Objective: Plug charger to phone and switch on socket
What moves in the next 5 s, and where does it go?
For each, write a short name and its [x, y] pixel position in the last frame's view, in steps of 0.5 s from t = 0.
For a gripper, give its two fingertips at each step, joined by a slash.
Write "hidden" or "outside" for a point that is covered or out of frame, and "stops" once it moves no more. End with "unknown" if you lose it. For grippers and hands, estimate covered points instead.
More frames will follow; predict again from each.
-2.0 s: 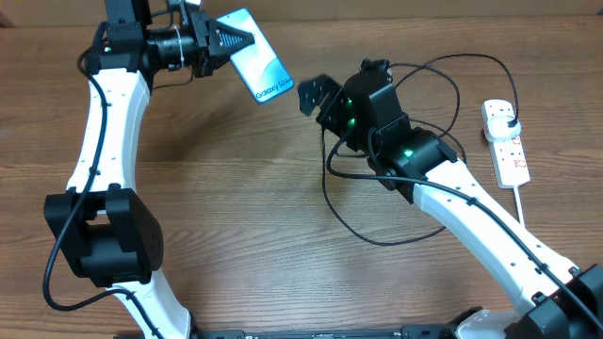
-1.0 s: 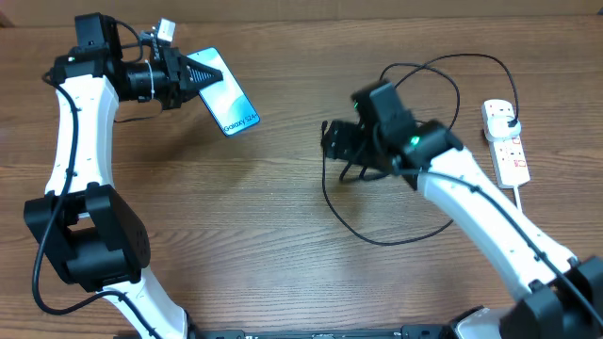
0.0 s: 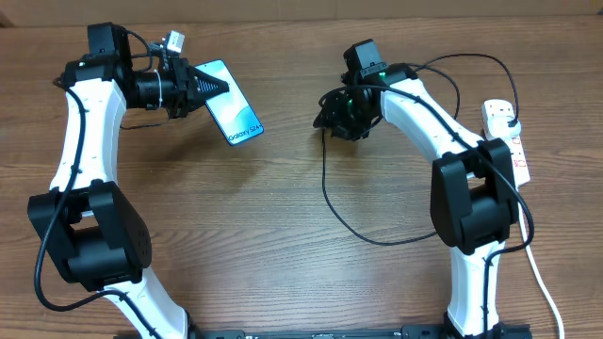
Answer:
blue-screen smartphone: [229, 103] [229, 103] [228, 103] [228, 104] [230, 103] [232, 100] [237, 99] [245, 92] [251, 78] [262, 72] [275, 70]
robot's left gripper: [226, 87]/[226, 87] [226, 87]/[226, 87] [225, 88]/[225, 88] [225, 88]/[225, 88] [226, 88]/[226, 88] [230, 83]/[230, 83] [232, 81]/[232, 81] [250, 75]/[250, 75] [249, 58]/[249, 58] [257, 51]/[257, 50] [274, 52]/[274, 51]
robot's right gripper: [318, 125]/[333, 132] [317, 129]/[328, 134] [320, 127]/[326, 130] [324, 130]/[324, 130] [329, 105]/[329, 105] [340, 89]/[340, 89] [348, 113]/[348, 113] [323, 136]/[323, 136] [302, 138]/[302, 138] stops

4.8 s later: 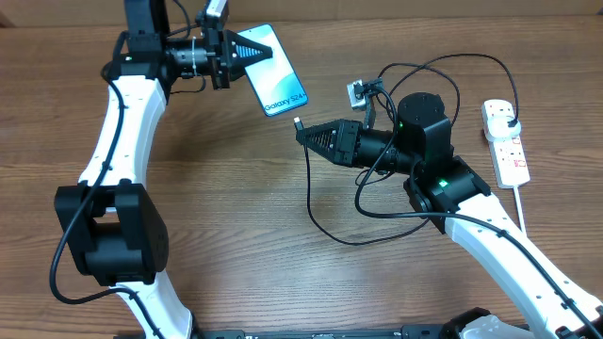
robot's left gripper: [269, 52]/[269, 52] [276, 51]/[276, 50] [280, 52]/[280, 52] stops
robot's right gripper: [301, 135]/[301, 135] [301, 135]/[301, 135] [301, 135]/[301, 135] [301, 133]/[301, 133] [301, 132]/[301, 132] [300, 133]/[300, 133] [301, 132]/[301, 132] [306, 129]/[306, 129] [305, 127]/[305, 127] stops

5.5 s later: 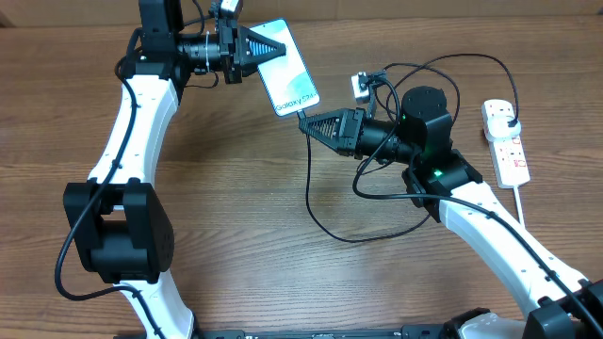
blue-screen smartphone: [285, 67] [291, 74] [283, 75] [277, 108] [264, 131] [263, 141] [265, 148] [267, 152] [267, 156] stops
black charger cable: [409, 136] [409, 137] [408, 137] [407, 145] [403, 152] [403, 155] stops
robot's left gripper: [285, 50]/[285, 50] [291, 55]/[291, 54] [284, 59]/[284, 58] [274, 94]/[274, 93] [260, 116]/[261, 116] [265, 131]/[266, 131] [267, 138]/[267, 138] [267, 143]/[269, 141] [264, 145]/[271, 140] [254, 151]/[266, 145] [246, 151]/[259, 145]
robot's right gripper: [305, 122]/[305, 122] [304, 117]/[307, 119] [304, 109]/[315, 118] [304, 120]/[318, 131] [306, 132]/[324, 143] [308, 139]/[327, 149] stops

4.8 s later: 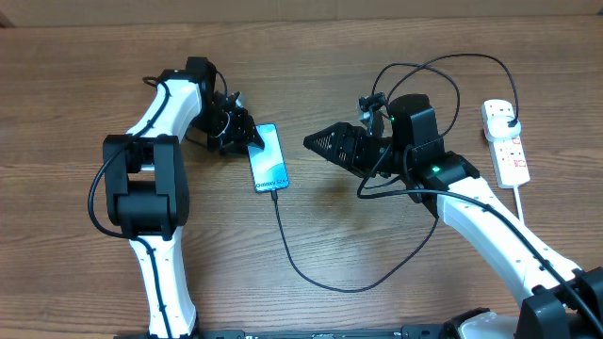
robot's left gripper: [248, 152]/[261, 145] [243, 151]/[255, 146] [211, 91]/[226, 86] [177, 75]/[226, 63] stops
robot's right gripper: [308, 142]/[328, 152] [314, 149]/[336, 160] [325, 164]/[346, 170] [382, 144]/[385, 145] [489, 121]/[489, 121] [536, 129]/[536, 129] [539, 127]/[539, 127] [538, 134]/[538, 134] [527, 142]/[527, 142] stops

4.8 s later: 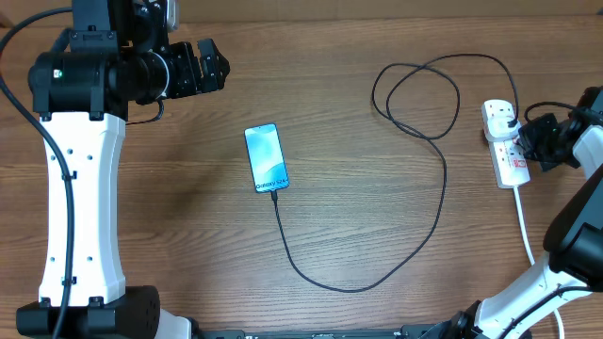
robot's right gripper: [522, 142]/[522, 142] [522, 140]/[522, 140] [519, 140]/[519, 140] [518, 140]/[518, 140] [516, 141]/[516, 141] [512, 142]/[512, 142] [514, 141]/[514, 141] [525, 132]/[525, 132] [553, 107]/[553, 107] [525, 92]/[525, 92] [428, 113]/[436, 111]

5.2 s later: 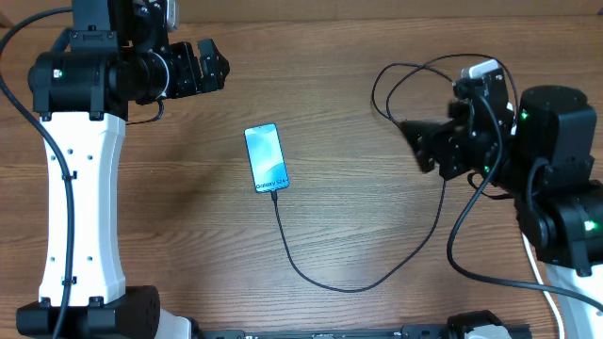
robot's right gripper: [402, 128]/[449, 108] [399, 133]/[449, 114] [405, 130]/[458, 112] [437, 104]/[502, 82] [430, 144]/[493, 121] [419, 175]/[477, 154] [414, 194]/[469, 175] [404, 203]/[453, 184] stops

